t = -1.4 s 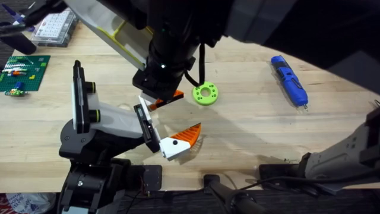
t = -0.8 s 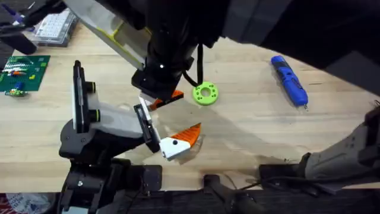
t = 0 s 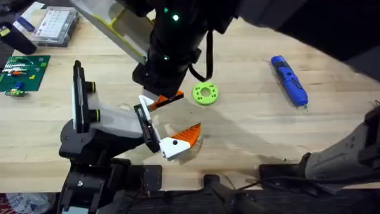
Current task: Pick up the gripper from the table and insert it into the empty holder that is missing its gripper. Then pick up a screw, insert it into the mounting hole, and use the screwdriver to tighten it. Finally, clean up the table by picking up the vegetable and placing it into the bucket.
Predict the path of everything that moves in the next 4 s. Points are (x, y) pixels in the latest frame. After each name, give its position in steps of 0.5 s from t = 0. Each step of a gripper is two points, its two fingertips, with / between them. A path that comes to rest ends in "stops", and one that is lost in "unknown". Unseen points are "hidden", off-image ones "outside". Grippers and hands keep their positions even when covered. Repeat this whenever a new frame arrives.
left gripper: (183, 95)/(201, 123) (183, 95)/(201, 123) (183, 94)/(201, 123) (184, 94)/(201, 123) (184, 95)/(201, 123) (183, 94)/(200, 122) (183, 94)/(201, 123) (188, 102)/(195, 114) (191, 107)/(192, 108)
right gripper: (155, 93)/(153, 97) (154, 93)/(152, 97) (154, 92)/(152, 97) (154, 92)/(152, 97) (154, 93)/(153, 97) (156, 93)/(153, 106) (164, 86)/(159, 99) stops

